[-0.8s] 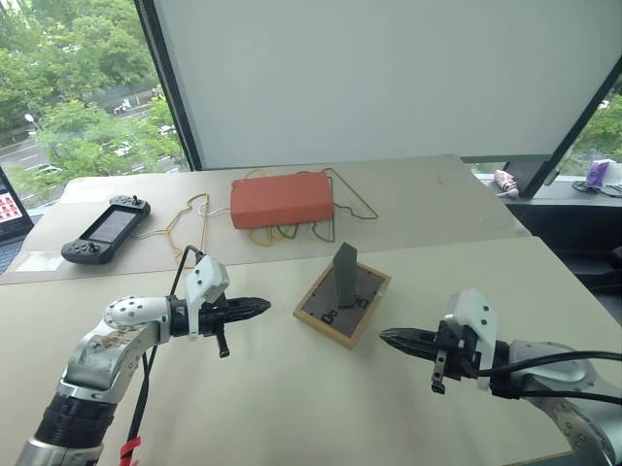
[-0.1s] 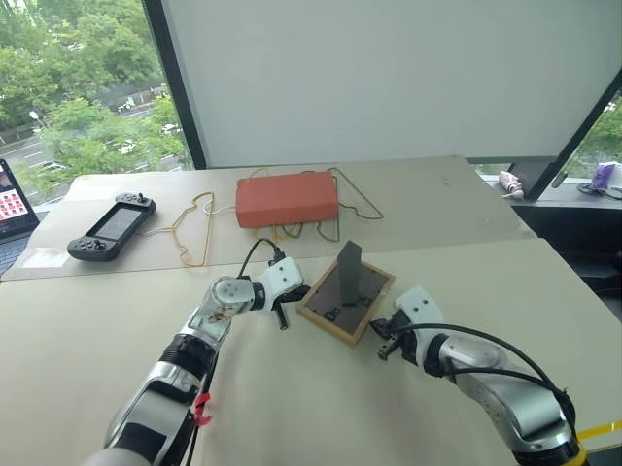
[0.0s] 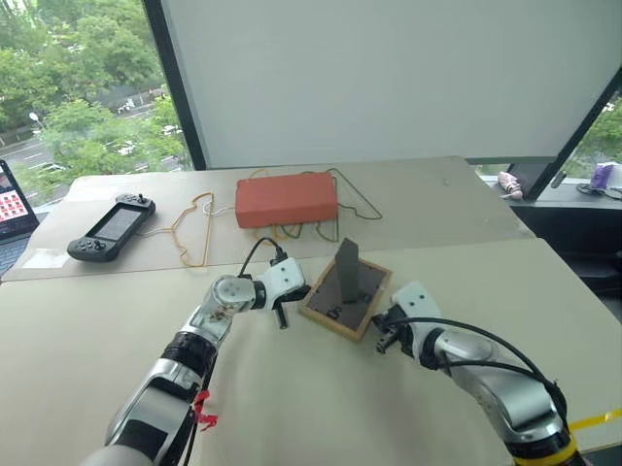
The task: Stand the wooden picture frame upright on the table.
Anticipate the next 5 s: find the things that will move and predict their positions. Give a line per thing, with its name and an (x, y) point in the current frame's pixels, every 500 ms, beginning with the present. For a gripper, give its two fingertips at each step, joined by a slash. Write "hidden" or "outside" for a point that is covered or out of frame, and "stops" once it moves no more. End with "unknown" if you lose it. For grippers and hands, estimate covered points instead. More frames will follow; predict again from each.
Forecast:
wooden picture frame: (345, 298) (304, 322) (298, 335) (298, 329) (296, 331) (303, 332) (298, 327) (290, 320) (288, 309) (284, 294) (282, 295)
left gripper: (312, 287)/(310, 289) (268, 323)/(266, 326) (259, 355)/(257, 358) (265, 355)/(263, 357) (248, 349)/(246, 351) (236, 321)/(238, 358) (259, 317)/(256, 361) (290, 319)/(279, 363) (290, 314)/(280, 347) (289, 307)/(280, 329) (288, 306)/(281, 328)
right gripper: (370, 317)/(372, 320) (337, 338)/(339, 341) (333, 349)/(334, 352) (333, 337)/(334, 340) (370, 332)/(372, 334) (368, 335)/(365, 362) (346, 328)/(341, 368) (322, 318)/(316, 366) (322, 313)/(320, 356) (319, 305)/(322, 343) (317, 299)/(320, 327)

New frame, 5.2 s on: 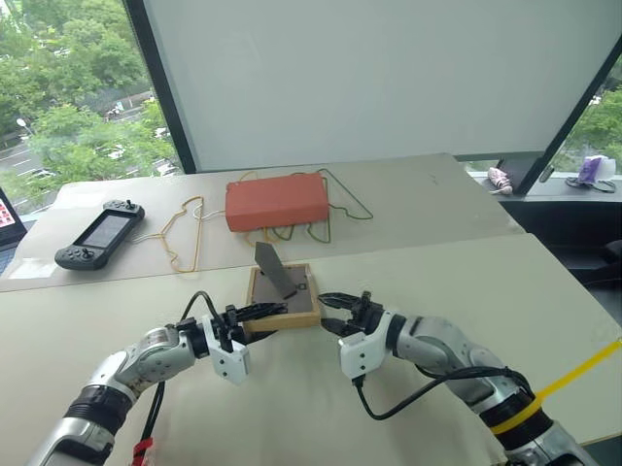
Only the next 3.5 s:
wooden picture frame: (282, 295) (286, 295) (305, 288) (304, 310) (307, 307) (309, 305) (342, 261) (319, 304)
left gripper: (288, 306)/(281, 328) (290, 305)/(283, 327) (307, 300)/(298, 326) (305, 320)/(295, 345) (307, 317)/(299, 341) (304, 301)/(309, 343) (237, 289)/(263, 331) (248, 288)/(275, 332)
right gripper: (317, 297)/(319, 321) (321, 306)/(323, 317) (325, 310)/(325, 352) (358, 293)/(358, 327) (327, 307)/(331, 334) (315, 314)/(320, 337) (342, 252)/(340, 272) (333, 283)/(332, 289)

